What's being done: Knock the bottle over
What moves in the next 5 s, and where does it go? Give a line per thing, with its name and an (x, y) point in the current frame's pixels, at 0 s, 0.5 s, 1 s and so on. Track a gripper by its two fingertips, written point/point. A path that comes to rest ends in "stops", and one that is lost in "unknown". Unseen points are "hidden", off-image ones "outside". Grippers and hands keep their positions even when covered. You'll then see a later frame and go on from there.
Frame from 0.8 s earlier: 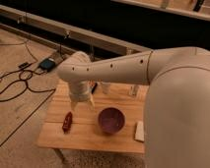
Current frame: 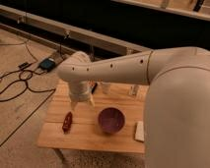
robot's right gripper: (74, 111)/(94, 109) (74, 111)/(94, 109) (74, 111)/(94, 109) (74, 111)/(94, 109) (74, 111)/(94, 109) (74, 111)/(94, 109) (83, 106)/(102, 104) (96, 97)/(115, 96) (107, 90)/(125, 89) (115, 83)/(132, 84) (120, 79)/(137, 80)

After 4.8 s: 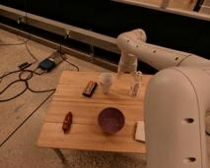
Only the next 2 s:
clear plastic bottle: (135, 85) (137, 84) (140, 83) (148, 72) (142, 69)
robot's right gripper: (118, 81)/(135, 81) (124, 77)/(140, 78) (126, 76)/(143, 77) stops

